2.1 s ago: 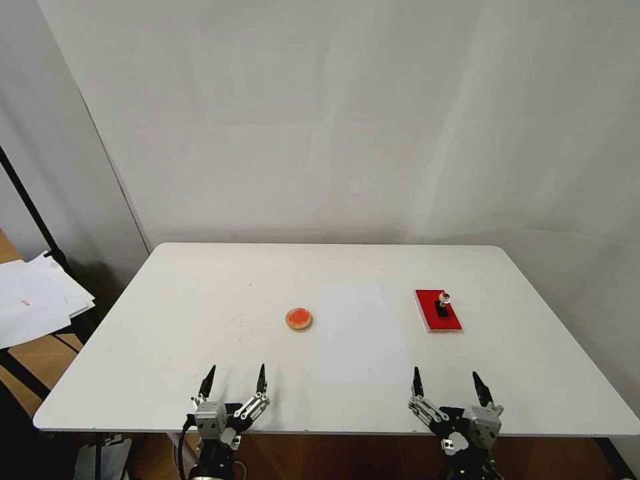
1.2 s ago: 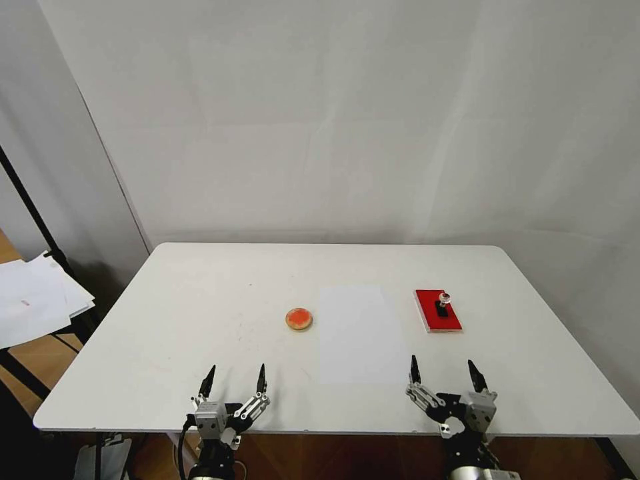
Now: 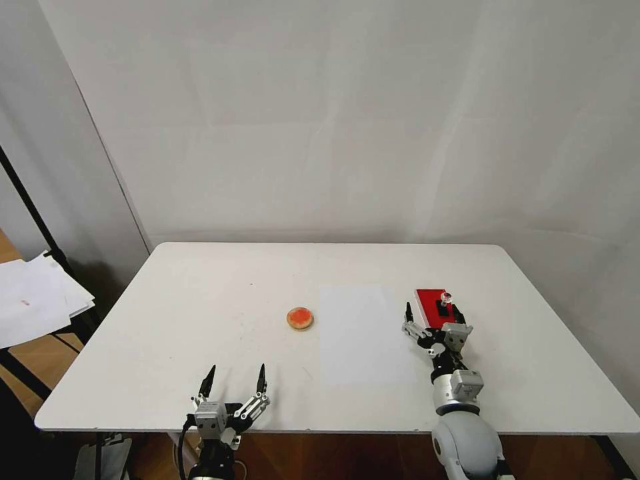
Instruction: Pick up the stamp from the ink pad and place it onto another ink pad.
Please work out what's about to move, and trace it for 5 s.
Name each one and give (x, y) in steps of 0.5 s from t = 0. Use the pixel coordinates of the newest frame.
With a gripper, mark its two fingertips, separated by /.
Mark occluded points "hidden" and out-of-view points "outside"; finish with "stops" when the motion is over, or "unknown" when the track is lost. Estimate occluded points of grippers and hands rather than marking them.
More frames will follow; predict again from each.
black stamp with silver knob: (443, 305) (443, 305) (443, 305) (443, 305) (443, 305) (441, 305) (435, 301) (424, 295) (401, 310) (375, 331) (352, 345)
robot's right gripper: (455, 305)/(411, 302) (464, 305)/(420, 302) (464, 298)/(420, 295) (461, 292)/(418, 289) (462, 297)/(420, 293) (453, 296)/(430, 294) (443, 297)/(440, 297) (440, 291)/(437, 290) (366, 316)/(363, 316) (359, 328)/(356, 328) (356, 346)/(353, 346)

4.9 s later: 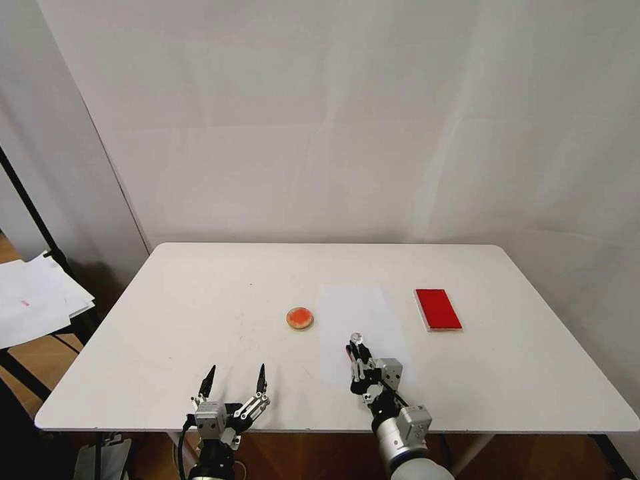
black stamp with silver knob: (354, 347) (346, 337) (338, 326) (330, 316) (294, 306) (295, 304) (299, 307) (298, 309) (300, 310) (300, 311) (293, 314)
robot's right gripper: (357, 342)/(354, 342) (348, 353)/(345, 354) (358, 326)/(355, 327) (331, 310)/(328, 310) (295, 300)/(292, 300) (296, 297)/(293, 297) (299, 301)/(296, 302) (297, 303)/(295, 304) (302, 302)/(299, 303) (301, 307)/(298, 307) (297, 308)/(288, 310)

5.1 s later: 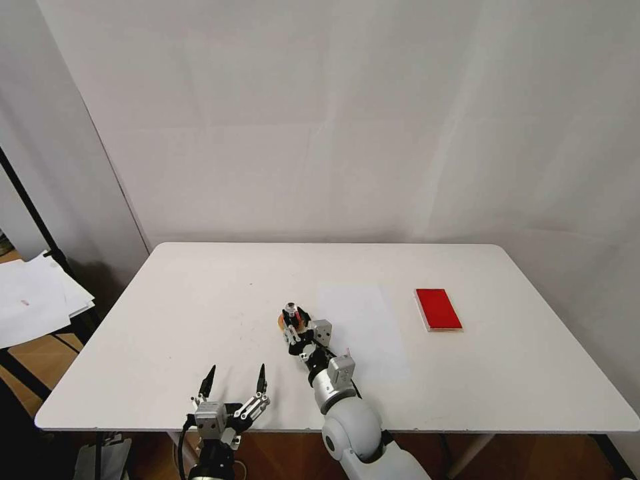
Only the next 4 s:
robot's right gripper: (298, 308)/(285, 310) (315, 304)/(277, 311) (372, 304)/(330, 310) (458, 325)/(408, 325) (491, 359)/(434, 357) (481, 373)/(423, 371) (475, 375)/(419, 374) (473, 381)/(418, 379) (471, 383)/(416, 381)

